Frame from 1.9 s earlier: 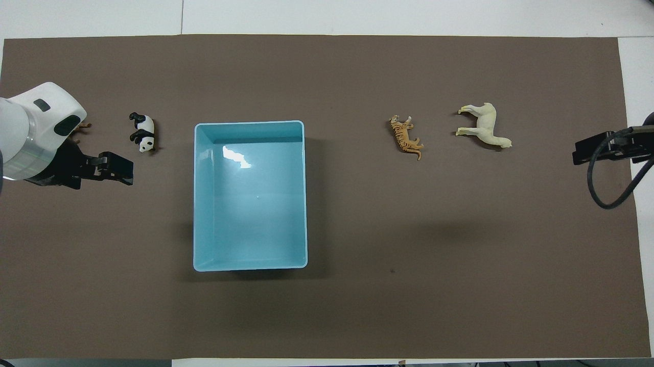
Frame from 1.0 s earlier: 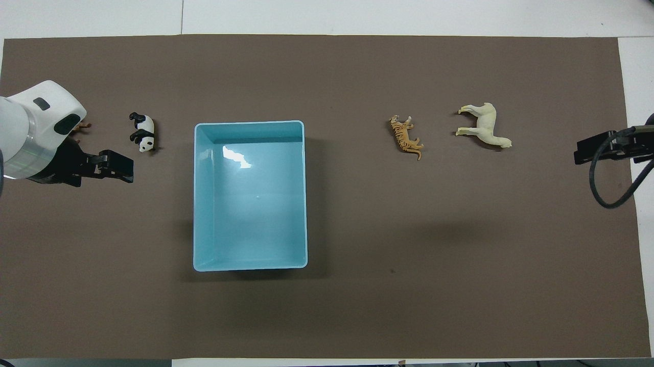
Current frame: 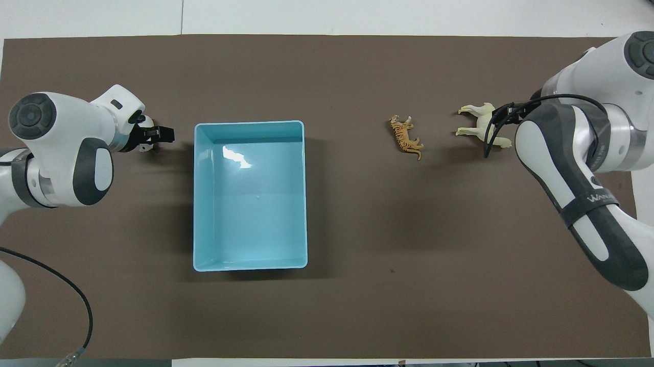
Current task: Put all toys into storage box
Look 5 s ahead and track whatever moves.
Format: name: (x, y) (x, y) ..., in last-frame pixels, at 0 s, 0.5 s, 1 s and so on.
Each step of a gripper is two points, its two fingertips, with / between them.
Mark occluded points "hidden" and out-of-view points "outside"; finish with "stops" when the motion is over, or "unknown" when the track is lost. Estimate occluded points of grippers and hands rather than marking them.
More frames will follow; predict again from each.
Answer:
black and white toy panda: (143, 133) (143, 133) (145, 133) (147, 128) (250, 178) (277, 194) (277, 194) (277, 194) (277, 194) (277, 194) hidden
cream toy llama: (484, 125) (484, 125) (484, 125) (485, 125) (489, 122) (490, 121) (487, 119) (487, 118) (475, 102) (346, 123) (232, 181)
robot's left gripper: (167, 137)/(132, 140) (159, 135)/(124, 139) (156, 139)/(135, 141) (162, 128)/(140, 133) (255, 170)/(227, 178) (200, 144)/(157, 155) (70, 111)/(27, 118) (74, 90)/(36, 97) (74, 97)/(38, 105) (79, 104)/(53, 110) (80, 105)/(65, 108)
robot's right gripper: (534, 120)/(495, 121) (520, 122)/(483, 123) (508, 124)/(472, 126) (506, 124)/(472, 126) (501, 124)/(474, 127) (503, 107)/(477, 107) (496, 114)/(474, 114) (490, 115)/(474, 115) (490, 97)/(475, 97) (351, 109)/(334, 108) (246, 171)/(230, 173)

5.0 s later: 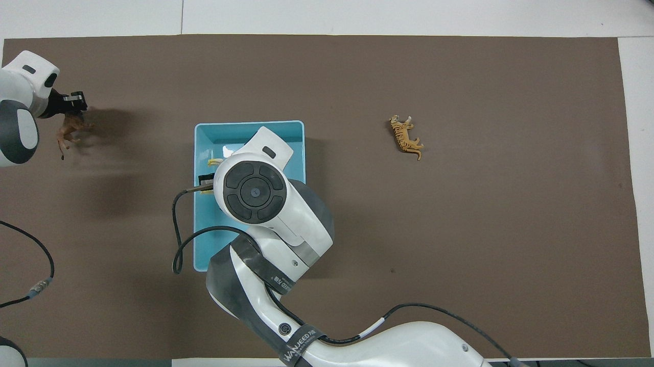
cream toy llama: (232, 180) (240, 191) stops
brown toy lion: (73, 124) (102, 119) (193, 142) (246, 191) (277, 221) stops
orange toy tiger: (406, 137) (406, 137) hidden hidden (406, 137) (404, 137) hidden hidden hidden (253, 161) (253, 161)
robot's left gripper: (80, 106)/(65, 109) (107, 95)/(91, 103) (207, 120)/(191, 130) (259, 154)/(236, 170) (216, 149)/(176, 169) (133, 178)/(83, 186) (125, 186)/(76, 193) (127, 185)/(77, 192) (125, 185)/(76, 192) (123, 183)/(73, 190) (126, 178)/(77, 181)
robot's right gripper: (247, 170)/(230, 172) (271, 179)/(228, 176) (376, 110)/(335, 110) (415, 110)/(379, 118) (431, 113)/(396, 122) (424, 127)/(394, 137) (403, 134)/(392, 137) (311, 134)/(297, 136) (273, 169)/(245, 170) (382, 107)/(333, 104) (545, 82)/(500, 89)

